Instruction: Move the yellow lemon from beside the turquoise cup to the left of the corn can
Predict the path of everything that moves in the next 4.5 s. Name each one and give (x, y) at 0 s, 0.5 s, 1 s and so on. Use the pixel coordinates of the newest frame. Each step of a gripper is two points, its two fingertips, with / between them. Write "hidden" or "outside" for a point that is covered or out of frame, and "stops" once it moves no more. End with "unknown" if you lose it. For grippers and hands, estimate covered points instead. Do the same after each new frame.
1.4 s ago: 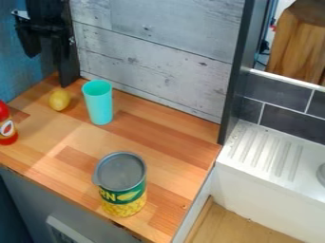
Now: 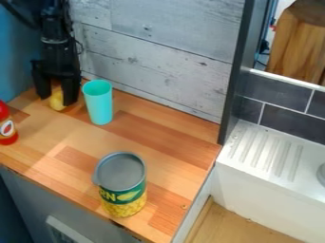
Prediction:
yellow lemon: (59, 99) (55, 98) (37, 85) (24, 84) (57, 121) (70, 153) (62, 157) (56, 155) (58, 155) (60, 155)
black robot gripper: (45, 96)/(69, 103) (42, 100)/(64, 105) (24, 91)/(46, 94) (11, 91)/(35, 94) (42, 127)/(63, 134) (54, 157)/(75, 166) (46, 161)/(68, 169) (40, 151)/(63, 159) (43, 107)/(69, 115) (46, 63)/(75, 70)

